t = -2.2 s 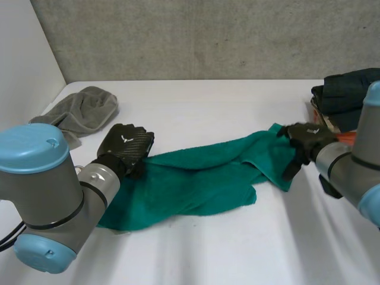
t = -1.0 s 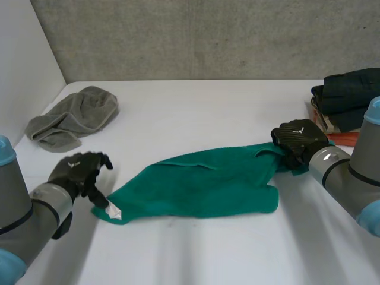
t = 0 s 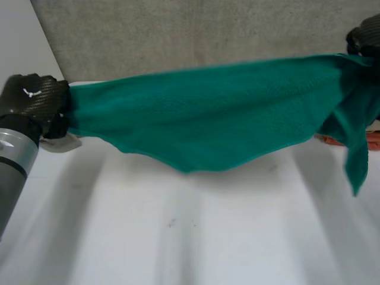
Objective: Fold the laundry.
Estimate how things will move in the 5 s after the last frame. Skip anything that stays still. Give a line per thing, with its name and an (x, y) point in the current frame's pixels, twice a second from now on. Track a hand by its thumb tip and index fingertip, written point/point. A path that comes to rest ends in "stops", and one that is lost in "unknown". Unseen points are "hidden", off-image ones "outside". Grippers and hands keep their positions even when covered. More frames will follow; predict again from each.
green towel: (229, 112) (212, 82) (200, 75) (201, 145) (195, 148) (195, 148) (201, 121) (207, 95) (214, 68) (196, 107) (207, 191)
left robot hand: (64, 123)/(68, 110) (71, 75)/(75, 60) (84, 65)/(88, 48) (110, 181)/(122, 155) (108, 180)/(117, 147) (97, 201)/(106, 169) (89, 138)/(95, 113) (80, 75)/(85, 57) (71, 12)/(74, 1) (104, 122)/(107, 104) (70, 233)/(86, 206)
right robot hand: (365, 68)/(351, 52) (345, 49)/(337, 32) (323, 60)/(318, 42) (297, 164)/(286, 145) (295, 169)/(284, 149) (295, 169)/(284, 148) (315, 116)/(306, 99) (335, 63)/(328, 49) (355, 11)/(350, 0) (303, 111)/(296, 95) (353, 213)/(330, 192)

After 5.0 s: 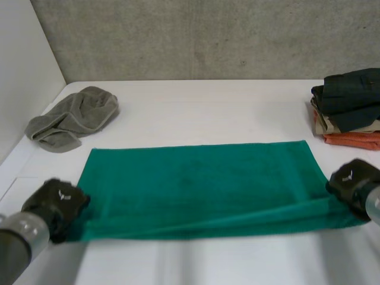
green towel: (207, 191) (207, 172) (207, 172) (220, 174) (258, 182) (220, 184) (221, 185) (219, 185) (217, 184) (216, 180) (213, 184)
left robot hand: (70, 233)/(86, 206) (107, 145)/(112, 131) (105, 163)/(117, 129) (102, 175)/(120, 127) (97, 172)/(116, 120) (104, 174)/(122, 119) (141, 179)/(164, 126) (195, 188)/(214, 144) (172, 167)/(183, 126) (173, 164)/(180, 123) (162, 157)/(171, 107)
right robot hand: (353, 213)/(330, 192) (306, 147)/(295, 134) (316, 176)/(300, 146) (323, 199)/(305, 157) outside (185, 205)/(195, 163) (273, 209)/(250, 159) (274, 213)/(258, 180) (276, 211)/(260, 181) (279, 211)/(262, 184) (253, 200)/(230, 157)

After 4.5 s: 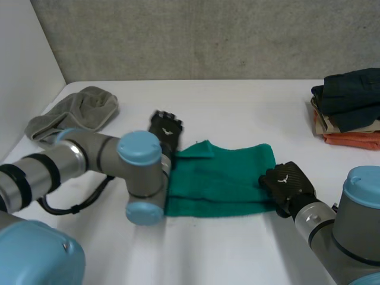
green towel: (216, 180) (213, 184) (210, 187) (209, 189) (208, 189) (205, 184) (208, 163) (310, 85) (368, 74) (368, 89) (368, 89)
left robot hand: (173, 164)/(180, 123) (162, 157)/(171, 107) (152, 150)/(162, 91) (188, 184)/(199, 127) (183, 184)/(199, 126) (191, 164)/(217, 104) (196, 159)/(227, 97) (192, 134)/(223, 67) (201, 138)/(235, 69) (178, 114)/(195, 47) (131, 62)/(116, 3)
right robot hand: (279, 211)/(262, 184) (253, 200)/(230, 157) (226, 189)/(199, 130) (243, 192)/(227, 138) (235, 213)/(211, 162) (227, 211)/(204, 170) (221, 181)/(206, 154) outside outside outside (311, 74)/(291, 5)

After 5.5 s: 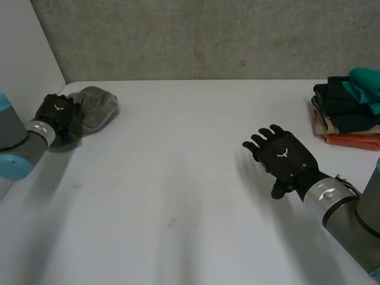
gray towel: (75, 119) (81, 113) (149, 148) (156, 166) (150, 164) (152, 160) (213, 178) (209, 162) (220, 143) (198, 158) (182, 170)
left robot hand: (67, 134)/(78, 108) (82, 90)/(90, 68) (165, 154)/(180, 120) (112, 179)/(129, 137) (82, 197)/(99, 160) (81, 169)/(96, 141) (130, 192)/(144, 146) (160, 209)/(170, 183) (135, 146)/(142, 123) (124, 149)/(130, 127) (113, 151)/(118, 131)
right robot hand: (275, 195)/(244, 144) (284, 188)/(257, 136) (283, 187)/(258, 134) (252, 210)/(220, 158) (213, 199)/(195, 178) (227, 169)/(210, 142) (257, 137)/(243, 112) (270, 117)/(260, 94) (300, 104)/(289, 76) (268, 133)/(257, 95) (249, 153)/(238, 109)

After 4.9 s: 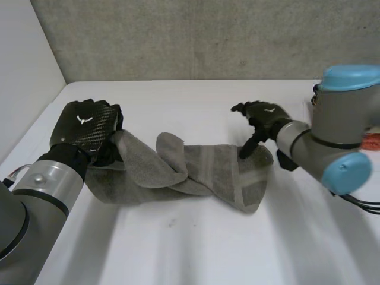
gray towel: (180, 171) (192, 165) (203, 160) (201, 138) (189, 106) (185, 137) (186, 147) (191, 141) (195, 139) (190, 165) (192, 138)
left robot hand: (115, 151)/(120, 131) (103, 149)/(108, 131) (90, 147)/(96, 132) (92, 136)/(96, 120) (103, 117)/(104, 101) (93, 175)/(99, 154) (96, 198)/(107, 169) (102, 165)/(109, 142) (82, 130)/(85, 113) (88, 140)/(91, 123) (100, 132)/(103, 118)
right robot hand: (242, 156)/(232, 109) (276, 144)/(261, 109) (309, 132)/(290, 109) (311, 125)/(293, 105) (291, 121)/(280, 100) (294, 151)/(282, 129) (296, 165)/(283, 143) (305, 158)/(292, 136) (335, 125)/(320, 107) (328, 128)/(313, 110) (304, 130)/(291, 111)

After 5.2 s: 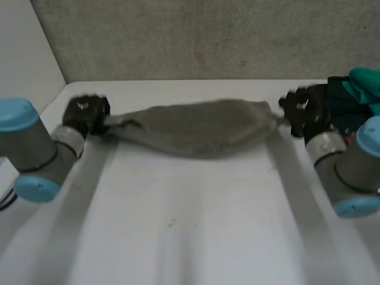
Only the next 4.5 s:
gray towel: (193, 126) (190, 142) (194, 137) (198, 134) (197, 144) (196, 154) (199, 167) (206, 177) (207, 177) (219, 178)
left robot hand: (105, 129)/(108, 116) (109, 167)/(115, 147) (87, 148)/(91, 132) (44, 134)/(45, 121) (49, 161)/(53, 145) (55, 189)/(62, 170) (69, 183)/(77, 162) (96, 147)/(105, 124) (107, 152)/(118, 111) (107, 160)/(121, 110)
right robot hand: (294, 131)/(283, 111) (289, 162)/(277, 140) (319, 148)/(304, 126) (359, 131)/(341, 110) (347, 150)/(328, 129) (335, 169)/(315, 149) (327, 175)/(309, 155) (321, 168)/(308, 148) (326, 198)/(306, 159) (351, 204)/(333, 169)

